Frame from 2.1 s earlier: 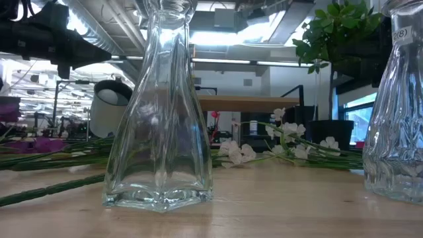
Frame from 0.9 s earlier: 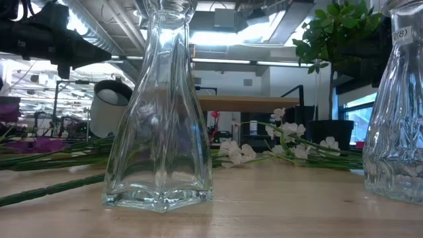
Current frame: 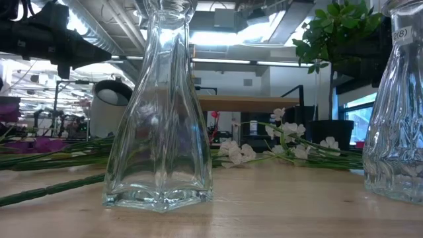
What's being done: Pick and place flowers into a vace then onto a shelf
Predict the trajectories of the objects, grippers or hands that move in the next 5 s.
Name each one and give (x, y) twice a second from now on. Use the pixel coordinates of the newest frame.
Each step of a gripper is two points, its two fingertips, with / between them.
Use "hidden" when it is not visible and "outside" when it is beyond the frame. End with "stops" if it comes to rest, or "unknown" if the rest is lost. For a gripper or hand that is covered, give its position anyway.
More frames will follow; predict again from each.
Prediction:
white flower sprig: (312, 145) (312, 145) (312, 145) (312, 145) (312, 145) (312, 145) (312, 145) (311, 146) (304, 146) (297, 135) (297, 83)
robot's right gripper: (335, 55)/(335, 71) (335, 54)/(335, 71) (335, 54)/(335, 70) (336, 32)/(333, 60) (312, 43)/(321, 64) (331, 117)/(351, 119) (338, 166)/(358, 162) (347, 189)/(359, 183) (350, 188)/(356, 185) (354, 177)/(354, 176) (315, 106)/(315, 106)

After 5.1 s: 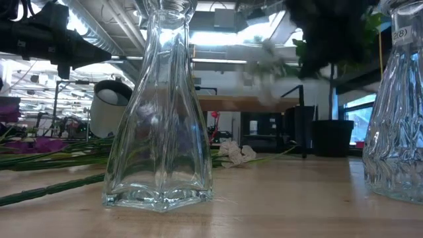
ribbed glass vase with label: (405, 109) (405, 109) (405, 109) (405, 109) (405, 109) (404, 109) (404, 109) (411, 110) (415, 111) stops
robot's right gripper: (298, 82)/(298, 82) outside outside outside outside outside outside outside outside outside outside

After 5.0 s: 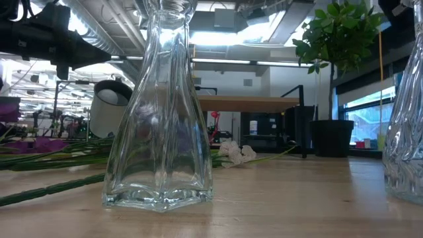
robot's left gripper: (111, 58)/(111, 58) (111, 58)/(111, 58) (111, 58)/(111, 58) (111, 58)/(111, 58) (111, 58)/(111, 58) (111, 57)/(111, 57) (111, 57)/(111, 57) (111, 57)/(111, 57) (112, 28)/(111, 28) outside (176, 6)/outside

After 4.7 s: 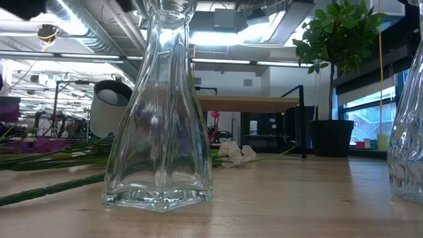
hexagonal clear glass vase: (161, 111) (161, 111) (161, 111) (161, 111) (167, 112) (174, 113) (176, 114) (176, 114) (178, 114) (184, 113) (184, 113)
white flowers with thick green stem: (152, 168) (152, 168) (152, 168) (152, 168) (152, 168) (153, 170) (149, 169) (168, 168) (183, 146) (188, 68) hidden
robot's left gripper: outside (159, 23)/(158, 7) (137, 61)/(135, 43) (110, 119)/(101, 103) (111, 165)/(100, 160) (93, 167)/(86, 168) (76, 193)/(75, 195) (72, 202)/(72, 202) (103, 161)/(103, 161) (146, 49)/(146, 49) outside

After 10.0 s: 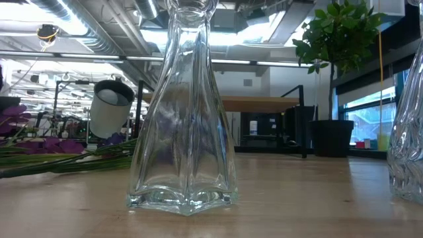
ribbed glass vase with label: (420, 113) (420, 113) (420, 113) (420, 113) (420, 113) (420, 113) (422, 132) hidden hidden hidden hidden

